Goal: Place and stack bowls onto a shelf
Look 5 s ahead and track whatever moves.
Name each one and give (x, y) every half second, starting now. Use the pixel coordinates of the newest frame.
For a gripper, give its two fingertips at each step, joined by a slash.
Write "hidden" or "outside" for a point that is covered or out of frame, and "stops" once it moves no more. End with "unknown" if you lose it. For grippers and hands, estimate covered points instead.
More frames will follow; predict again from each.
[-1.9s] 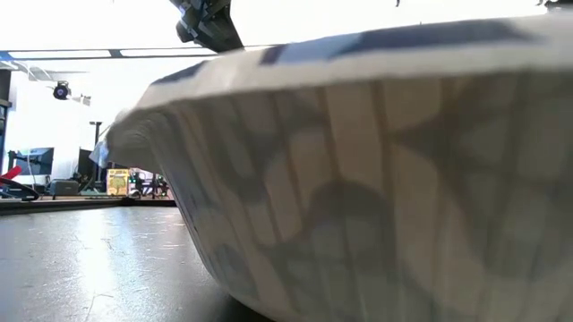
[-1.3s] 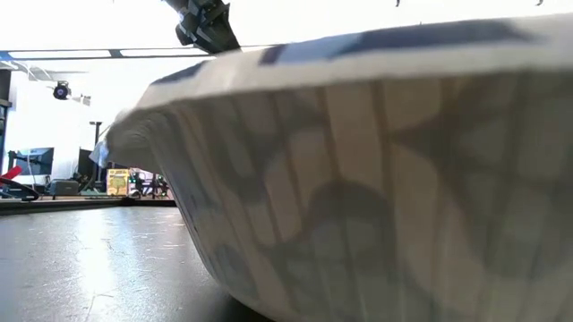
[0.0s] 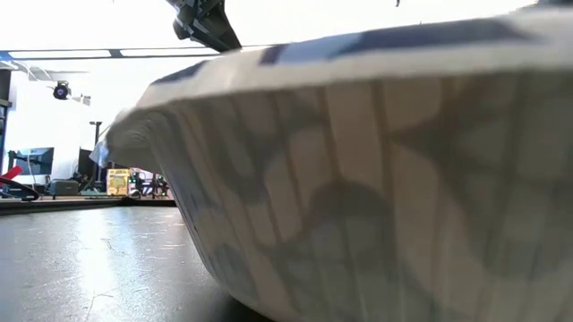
blue-patterned paper bowl: (551, 31) (367, 11) (317, 21) (268, 32) (256, 73) hidden hidden hidden hidden hidden hidden
left gripper: (250, 61)/(244, 66) (221, 26)/(215, 37) (209, 20)/(203, 32) (196, 13)/(192, 27) (189, 5)/(184, 18) (189, 5)/(184, 18) (189, 5)/(184, 18) (189, 5)/(184, 18) (185, 8)/(181, 22) (180, 16)/(177, 28) (177, 21)/(175, 32)
right gripper: (557, 27)/(560, 32) (371, 0)/(375, 5) (314, 11)/(318, 16) (257, 22)/(261, 27) (250, 66)/(253, 72) (251, 71)/(257, 78) (253, 76)/(260, 85) (256, 78)/(263, 87) (267, 69)/(275, 77) (291, 64)/(300, 70) (322, 69)/(336, 74)

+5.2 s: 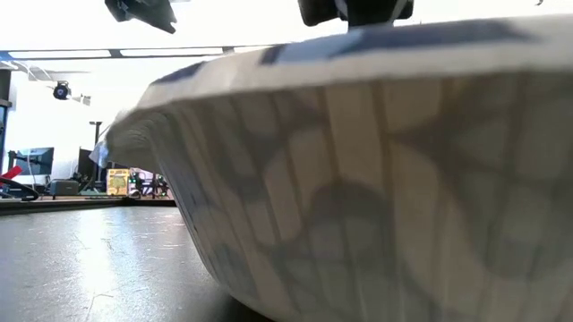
blue-patterned paper bowl: (394, 174) (394, 174) (394, 174) (376, 164) (372, 161) (339, 155) (292, 205) (250, 89) (235, 35) (231, 25) (228, 21)
left gripper: (176, 21)/(175, 32) (177, 26)/(174, 37) (177, 39)/(174, 49) (178, 40)/(174, 50) (179, 37)/(175, 48) (180, 33)/(177, 44) (182, 25)/(179, 36) (189, 4)/(180, 13) (196, 0)/(187, 10) (202, 3)/(196, 9) (198, 5)/(195, 8)
right gripper: (336, 72)/(351, 77) (348, 87)/(366, 92) (356, 108)/(374, 112) (358, 128)/(370, 131) (358, 134)/(367, 136) (355, 134)/(364, 136) (340, 122)/(349, 124) (289, 55)/(295, 58) (271, 17)/(275, 22) (269, 6)/(275, 10) (276, 0)/(288, 4)

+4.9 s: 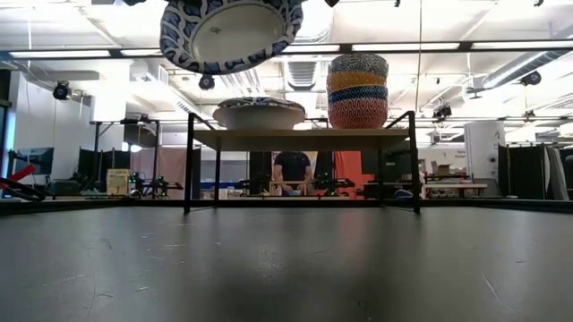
blue-patterned paper bowl: (231, 23) (217, 12) (226, 15) (244, 38) (255, 68) (257, 89) (258, 103) (260, 108) stops
left gripper: (201, 5)/(198, 9) (184, 2)/(181, 5) (197, 4)/(193, 8) (217, 28)/(214, 32) (230, 64)/(227, 69) (237, 78)/(232, 84) (237, 78)/(229, 86) (221, 64)/(212, 77) (166, 41)/(150, 63) (84, 20)/(39, 57) outside
right gripper: (276, 0)/(288, 4) outside outside outside (334, 4)/(338, 8) (335, 5)/(339, 10) (335, 4)/(341, 12) (338, 3)/(347, 17) (345, 7)/(353, 21) stops

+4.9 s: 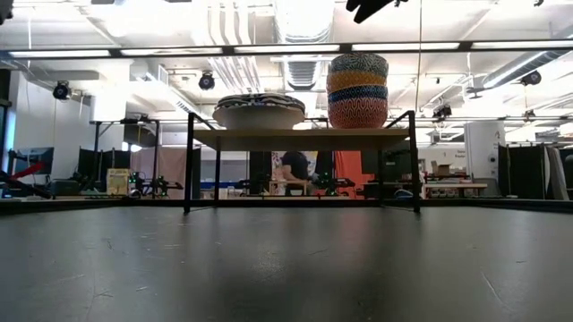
blue-patterned paper bowl: hidden hidden hidden hidden hidden (182, 47) (245, 28) (261, 28) (272, 27) stops
left gripper: outside outside outside outside outside (154, 44)/(149, 53) (225, 42)/(221, 47) (239, 38)/(236, 43) (247, 33)/(243, 38) (249, 22)/(242, 35) (245, 9)/(235, 29)
right gripper: (347, 9)/(355, 22) (347, 9)/(355, 22) (347, 9)/(355, 22) (347, 9)/(355, 22) (347, 9)/(356, 23) (348, 5)/(356, 21) (315, 0)/(321, 9) (307, 0)/(316, 8) (307, 3)/(316, 12) (312, 9)/(317, 17) (309, 17)/(313, 22)

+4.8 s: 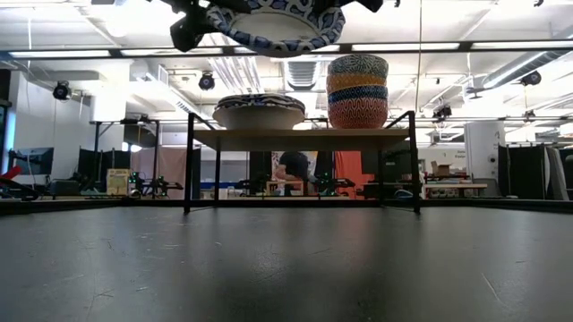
blue-patterned paper bowl: (277, 22) (273, 28) (268, 34) (266, 50) (265, 55) (265, 65) (263, 71) (263, 65) (263, 60) (263, 70) (261, 93)
left gripper: (252, 11)/(240, 33) (235, 7)/(228, 23) (218, 4)/(216, 12) (207, 3)/(207, 7) (206, 4)/(206, 8) (206, 5)/(205, 9) (204, 7)/(203, 12) (203, 9)/(202, 13) stops
right gripper: (312, 13)/(315, 18) (306, 24)/(310, 29) (300, 36)/(305, 40) (295, 54)/(300, 58) (295, 58)/(299, 62) (294, 66)/(299, 69) (292, 70)/(297, 74) (292, 64)/(296, 68) (292, 58)/(296, 61) (290, 57)/(298, 62) (292, 57)/(303, 63)

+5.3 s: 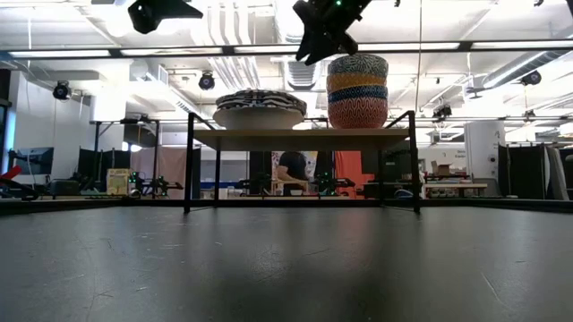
left gripper: (202, 13)/(202, 18) (191, 0)/(176, 23) (163, 43)/(160, 61) (173, 79)/(170, 97) (173, 93)/(171, 109) (171, 111)/(169, 125) (166, 131)/(165, 144) (167, 129)/(165, 143) (163, 98)/(163, 117) (156, 65)/(159, 88) (148, 44)/(153, 70)
right gripper: (296, 59)/(306, 64) (330, 32)/(337, 43) (372, 26)/(377, 38) (393, 55)/(395, 67) (404, 85)/(406, 96) (416, 115)/(415, 125) (417, 119)/(415, 128) (417, 119)/(415, 129) (419, 101)/(416, 111) (423, 76)/(420, 87) (441, 29)/(437, 38)

